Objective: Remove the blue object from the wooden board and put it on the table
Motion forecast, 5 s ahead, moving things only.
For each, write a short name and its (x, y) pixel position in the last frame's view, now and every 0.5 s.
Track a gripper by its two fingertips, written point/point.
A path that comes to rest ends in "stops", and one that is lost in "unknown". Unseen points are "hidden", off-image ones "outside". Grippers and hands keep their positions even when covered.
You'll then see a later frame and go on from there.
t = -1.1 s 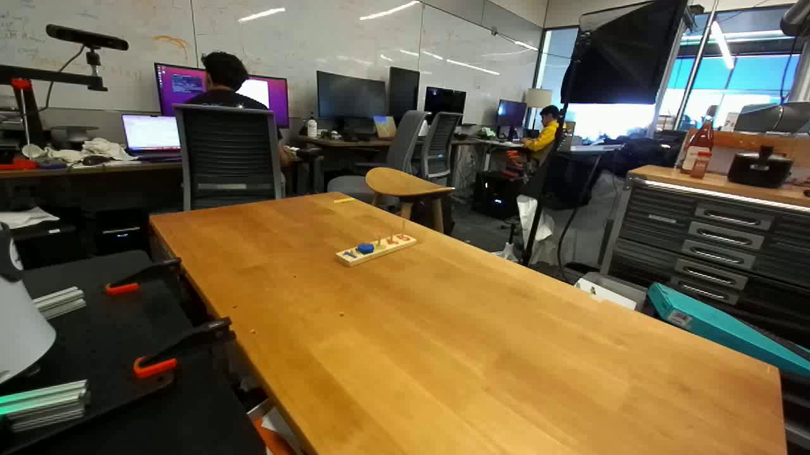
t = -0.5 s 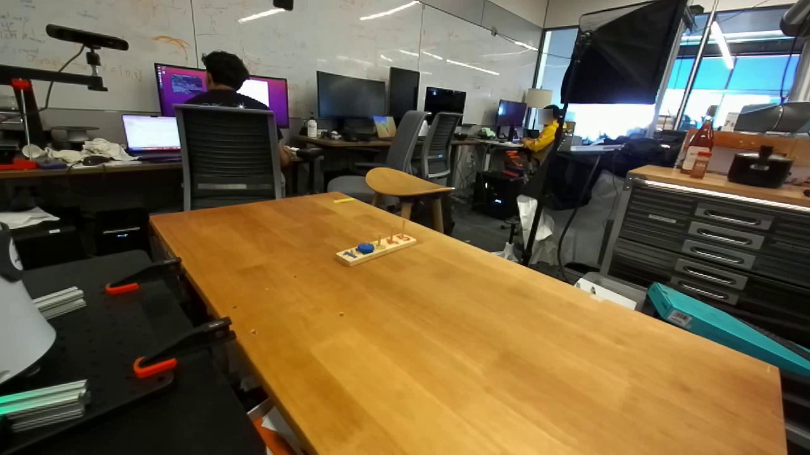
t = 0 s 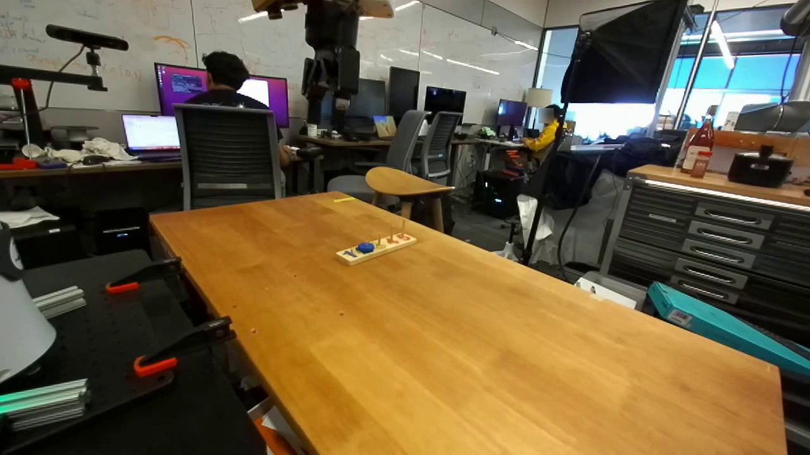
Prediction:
blue ring: (366, 248) (366, 248) (366, 248) (366, 248) (366, 248) (371, 250) (376, 246) (385, 229) (401, 253) (410, 268) (410, 273)
gripper: (338, 127)/(315, 126) (356, 200)/(333, 192) (370, 228)/(348, 219) (378, 241)/(356, 231) (379, 254)/(358, 243) (375, 255)/(364, 249) (379, 253)/(369, 248) (388, 231)/(378, 227) (411, 248)/(401, 244) (411, 278)/(401, 273) (411, 226)/(388, 219)

